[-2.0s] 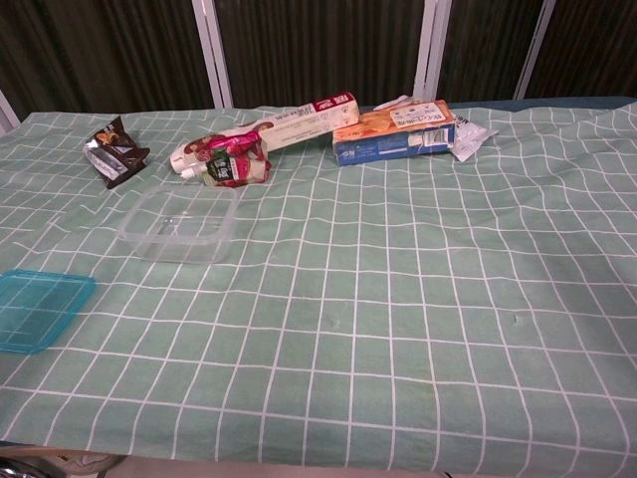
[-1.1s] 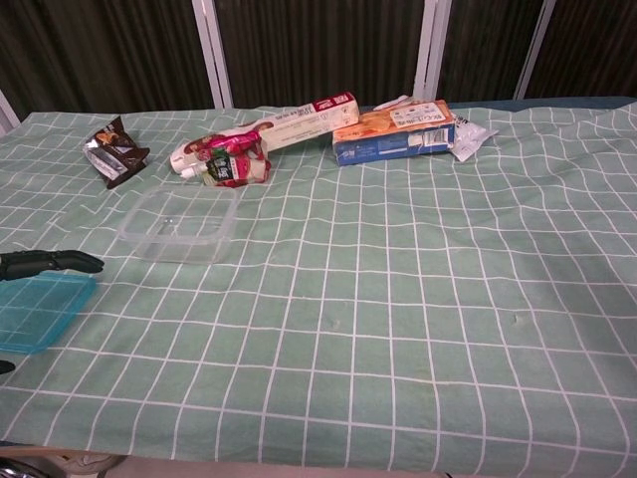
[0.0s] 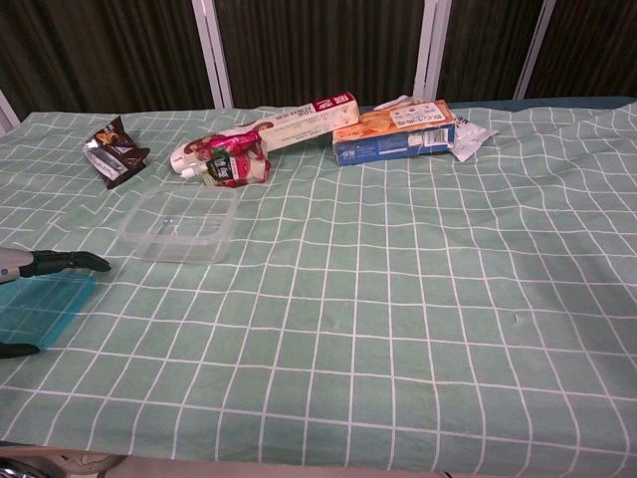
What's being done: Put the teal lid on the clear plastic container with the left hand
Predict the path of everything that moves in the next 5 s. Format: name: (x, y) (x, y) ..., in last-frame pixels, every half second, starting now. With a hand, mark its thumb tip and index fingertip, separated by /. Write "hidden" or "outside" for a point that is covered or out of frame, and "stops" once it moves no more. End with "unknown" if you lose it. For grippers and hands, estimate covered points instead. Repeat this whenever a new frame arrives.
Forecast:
teal plastic lid: (22, 310) (21, 310) (12, 303) (11, 255) (71, 181) (157, 180) (168, 196) (182, 205) (170, 210) (166, 214) (162, 217)
clear plastic container: (181, 223) (181, 223) (178, 225) (178, 225) (178, 225) (178, 225) (178, 225) (178, 225) (173, 225) (169, 226) (165, 228)
left robot hand: (40, 350)/(110, 268) (40, 349)/(108, 270) (31, 345)/(101, 258) (24, 297)/(96, 205) (97, 215)/(161, 128) (190, 211)/(240, 140) (205, 225)/(251, 160) (218, 236)/(262, 171) (208, 240)/(249, 177) (206, 243)/(247, 182) (203, 244)/(242, 185)

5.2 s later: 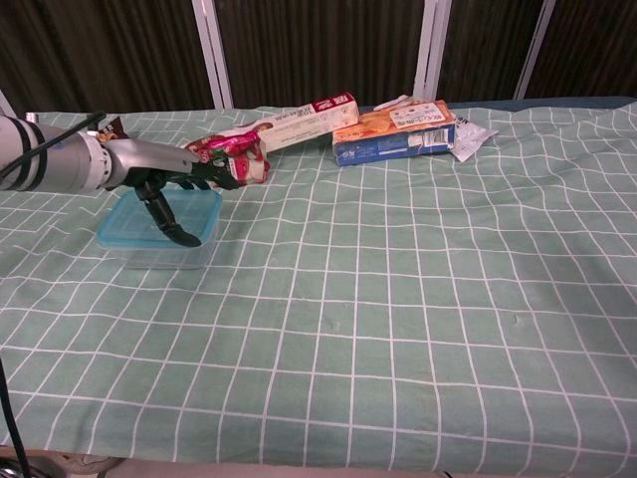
left robot hand: (201, 244)/(240, 186) (196, 241)/(238, 180) (176, 243)/(228, 169) (111, 272)/(172, 190) (91, 289)/(155, 210) (89, 292)/(152, 214) (103, 249)/(158, 195) (117, 207)/(164, 176) (115, 209)/(161, 178) (115, 214)/(162, 183) (115, 220)/(162, 187)

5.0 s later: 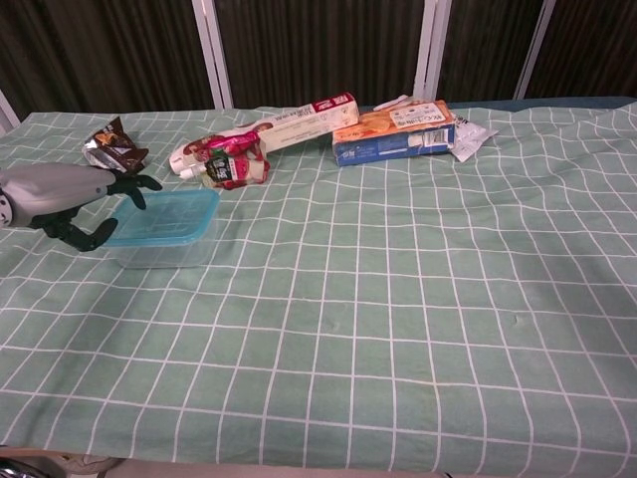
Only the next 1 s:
robot's left hand: (123, 229) (137, 183) outside

